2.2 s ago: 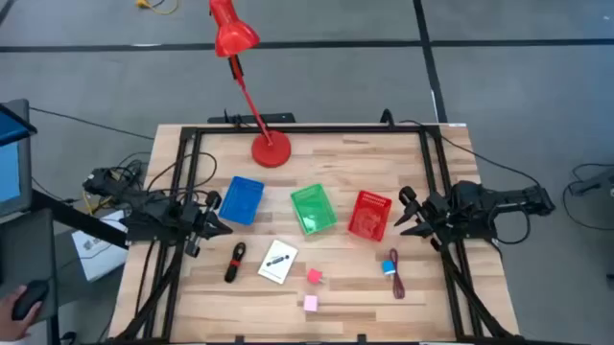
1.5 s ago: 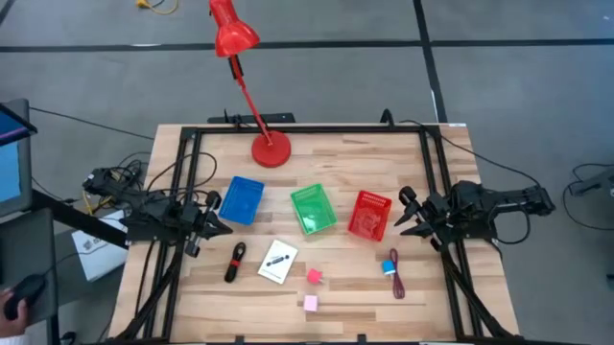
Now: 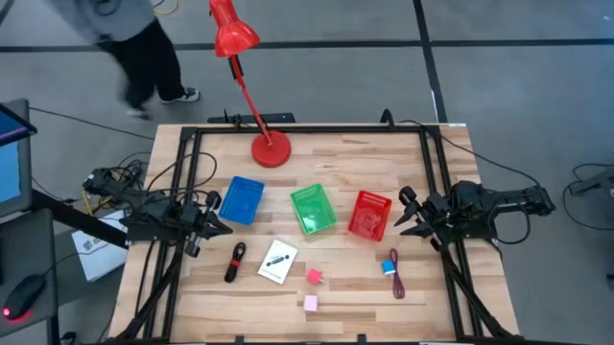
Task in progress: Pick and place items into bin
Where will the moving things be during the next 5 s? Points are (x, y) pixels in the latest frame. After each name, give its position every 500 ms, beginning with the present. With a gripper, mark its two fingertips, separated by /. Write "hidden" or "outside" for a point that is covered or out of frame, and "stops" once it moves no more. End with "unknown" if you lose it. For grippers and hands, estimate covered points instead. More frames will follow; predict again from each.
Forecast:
black cable with red strap: (235, 262) (235, 262) (235, 262) (235, 262) (235, 262) (235, 262) (234, 263) (233, 265) (233, 265) (236, 263) (250, 253)
robot's left gripper: (233, 233)/(233, 233) (233, 227)/(233, 227) (230, 221)/(230, 221) (228, 209)/(228, 216) (225, 244)/(227, 250) (234, 253)/(237, 258) (232, 254)/(236, 260) (232, 249)/(237, 258) (233, 254)/(239, 263) (235, 256)/(241, 265) (238, 250)/(243, 257)
robot's right gripper: (400, 233)/(395, 226) (400, 233)/(395, 226) (400, 233)/(395, 226) (399, 232)/(394, 224) (406, 223)/(401, 216) (412, 220)/(407, 212) (401, 232)/(396, 224) stops

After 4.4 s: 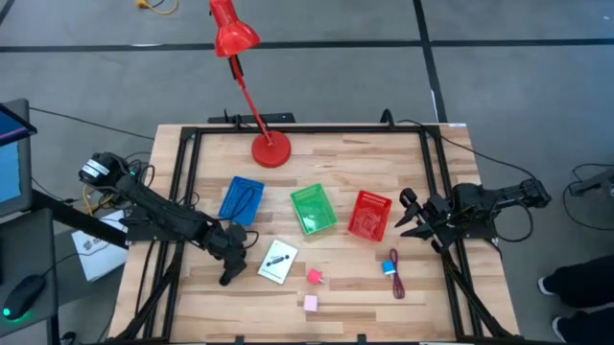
black cable with red strap: (233, 265) (247, 255) (261, 244) (280, 229) (306, 207) (318, 207) (322, 210) stops
robot's left gripper: (235, 256)/(241, 265) (234, 253)/(241, 261) (254, 254)/(256, 257) (292, 201)/(293, 206) (317, 196)/(316, 201) (318, 192)/(316, 196) (326, 209)/(322, 212) (324, 211)/(319, 213) (325, 203)/(317, 207) (325, 190)/(320, 198) (296, 165)/(296, 178)
robot's right gripper: (400, 234)/(395, 227) (400, 234)/(395, 227) (395, 226)/(391, 218) (396, 225)/(391, 218) (395, 226)/(391, 218) (394, 227)/(390, 219) (394, 227)/(390, 219) (394, 227)/(390, 220) (394, 227)/(390, 219) (401, 216)/(395, 204) (383, 221)/(383, 214)

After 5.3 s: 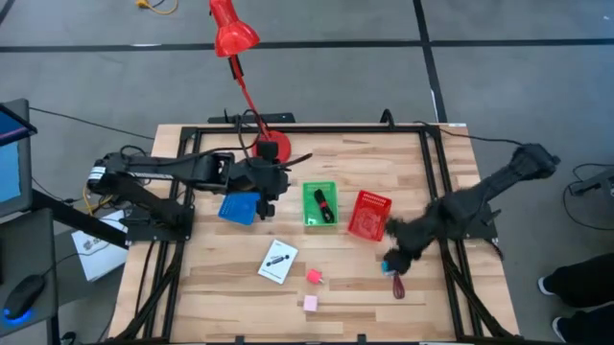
maroon coiled cable: (396, 274) (396, 274) (396, 274) (393, 274) (378, 255) (346, 220) (323, 199) (318, 200) stops
blue charger plug: (389, 267) hidden hidden hidden (361, 280) stops
robot's left gripper: (290, 171)/(290, 183) (295, 173)/(294, 184) (297, 172)/(296, 183) (296, 171)/(295, 182) (296, 171)/(296, 182) (297, 167)/(297, 179) (295, 161)/(296, 173) (289, 163)/(289, 175) (285, 171)/(286, 183) (267, 208)/(267, 220) (300, 248)/(294, 258)
robot's right gripper: (388, 274)/(393, 269) (403, 292)/(412, 287) (397, 287)/(404, 282) (392, 286)/(396, 284) (386, 291)/(386, 291) (343, 222)/(343, 222) (327, 212)/(328, 212) (323, 209)/(325, 207) (324, 205)/(326, 202) (334, 214)/(334, 210) (335, 217)/(335, 213)

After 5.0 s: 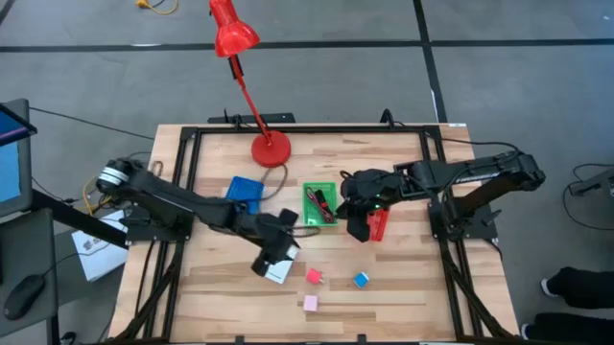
coral pink charger plug: (315, 276) (315, 276) (315, 276) (315, 276) (315, 276) (310, 270) (288, 239) hidden hidden hidden (248, 198)
robot's left gripper: (300, 248)/(294, 258) (313, 270)/(305, 281) (316, 270)/(306, 284) (319, 268)/(310, 282) (321, 269)/(312, 283) (317, 272)/(313, 280) (295, 246)/(292, 255) (247, 186)/(251, 195) (242, 197)/(245, 205) (240, 195)/(244, 203) (245, 194)/(245, 203)

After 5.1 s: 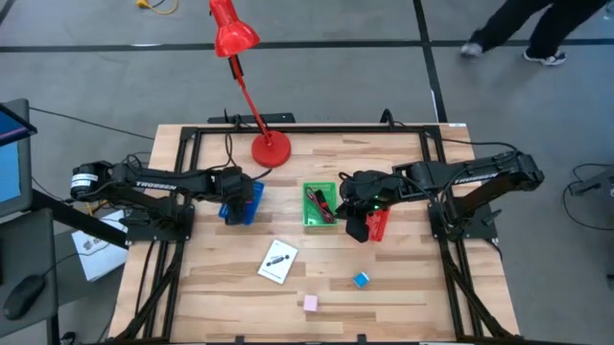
robot's left gripper: (246, 194)/(246, 203) (249, 192)/(249, 203) (246, 184)/(247, 196) (272, 188)/(273, 201) (282, 230)/(274, 245) (282, 221)/(276, 237) (279, 219)/(273, 235) (279, 218)/(273, 234) stops
robot's right gripper: (335, 217)/(335, 213) (335, 217)/(335, 213) (335, 217)/(335, 213) (333, 229)/(333, 225) (350, 275)/(349, 271) (356, 288)/(356, 284) (364, 299)/(363, 289) (365, 284)/(361, 271) (364, 286)/(359, 273) stops

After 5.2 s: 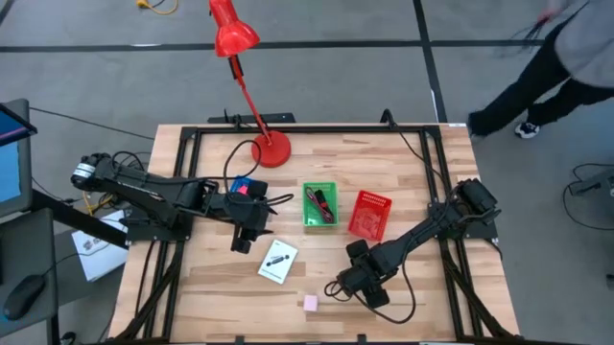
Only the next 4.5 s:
blue charger plug: hidden hidden (290, 231) (252, 199) (244, 192) (244, 192) (244, 196) (245, 201) hidden hidden
robot's left gripper: (277, 215)/(273, 231) (277, 207)/(274, 222) (248, 140)/(255, 155) (219, 112)/(230, 123) (206, 106)/(218, 118) (201, 113)/(213, 124) (206, 120)/(218, 132) (206, 121)/(218, 133) (221, 147)/(229, 161) (267, 214)/(265, 230)
robot's right gripper: (363, 286)/(358, 273) (355, 280)/(353, 272) (286, 234)/(285, 224) (253, 197)/(253, 188) (241, 197)/(243, 189) (247, 197)/(249, 189) (246, 198)/(248, 189) (248, 198)/(250, 186) (257, 206)/(257, 192) (329, 216)/(329, 204)

